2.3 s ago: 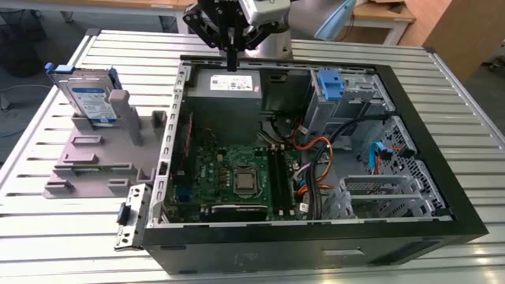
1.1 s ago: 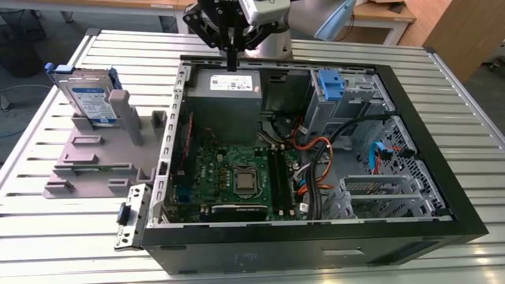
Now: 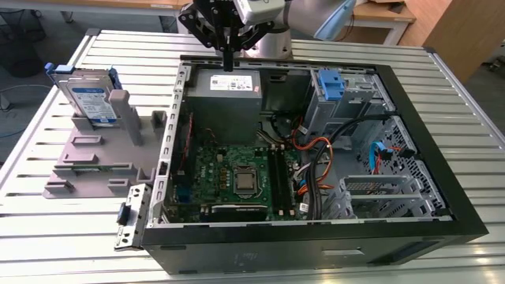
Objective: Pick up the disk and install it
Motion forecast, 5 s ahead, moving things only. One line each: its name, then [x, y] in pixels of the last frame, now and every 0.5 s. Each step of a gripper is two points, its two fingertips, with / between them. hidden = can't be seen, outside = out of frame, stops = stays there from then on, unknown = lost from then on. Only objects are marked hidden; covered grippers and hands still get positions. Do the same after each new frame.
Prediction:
black robot gripper: [226, 69]/[231, 69] [225, 69]/[230, 69] [223, 69]/[228, 69] [219, 69]/[224, 69] [213, 69]/[218, 69] [209, 69]/[213, 69] [205, 69]/[210, 69] [203, 69]/[208, 69] [202, 69]/[206, 69] stops

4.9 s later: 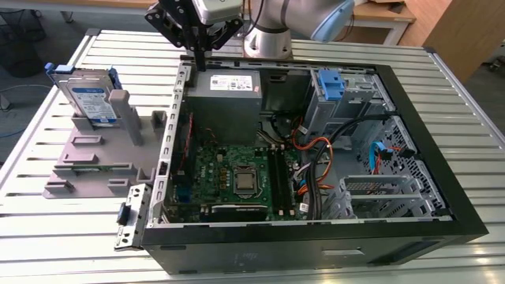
black robot gripper: [199, 69]/[204, 69] [196, 69]/[201, 69] [194, 69]/[199, 69] [192, 69]/[197, 69] [189, 69]/[193, 69] [185, 69]/[190, 69] [182, 69]/[187, 69] [179, 69]/[184, 69] [176, 69]/[181, 69] [172, 69]/[176, 69] [168, 69]/[173, 69]

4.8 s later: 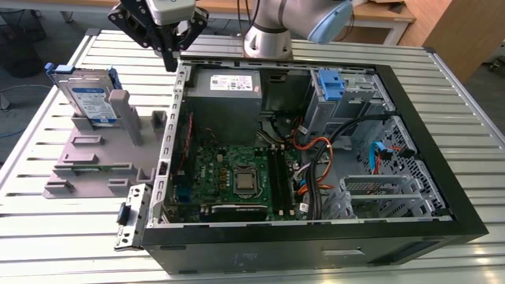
black robot gripper: [169, 69]/[174, 69] [168, 69]/[173, 69] [166, 69]/[171, 69] [164, 69]/[169, 69] [163, 69]/[168, 69] [161, 69]/[166, 69] [160, 69]/[164, 69] stops

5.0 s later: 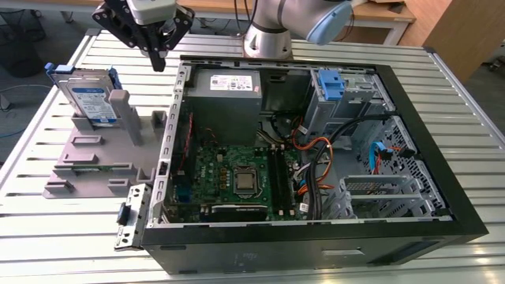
black robot gripper: [156, 69]/[161, 69] [156, 69]/[160, 69] [155, 69]/[160, 69] [154, 69]/[159, 69] [153, 69]/[158, 69] [152, 69]/[157, 69] [151, 69]/[156, 69] [149, 69]/[154, 69] [146, 69]/[151, 69] [143, 69]/[148, 69] [141, 69]/[145, 69]

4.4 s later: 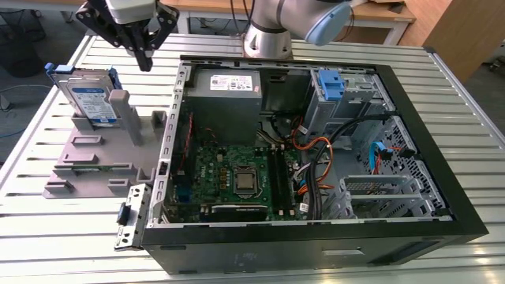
black robot gripper: [144, 69]/[148, 69] [141, 69]/[146, 69] [139, 69]/[143, 69] [137, 69]/[142, 69] [136, 69]/[141, 69] [134, 69]/[139, 69] [130, 69]/[134, 69] [125, 69]/[130, 69] [120, 69]/[125, 69] [114, 69]/[119, 69] [108, 69]/[113, 69]

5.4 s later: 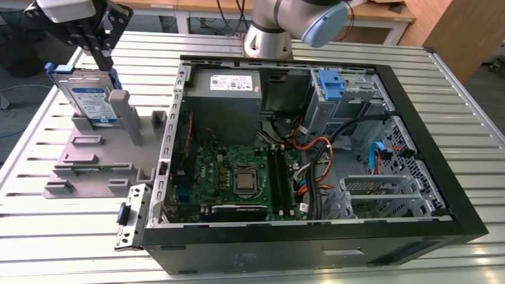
black robot gripper: [103, 69]/[108, 69] [98, 69]/[102, 69] [92, 69]/[97, 69] [88, 69]/[92, 69] [86, 69]/[90, 69] [85, 69]/[90, 69] [85, 69]/[90, 69] [82, 69]/[87, 69] [78, 69]/[83, 69] stops

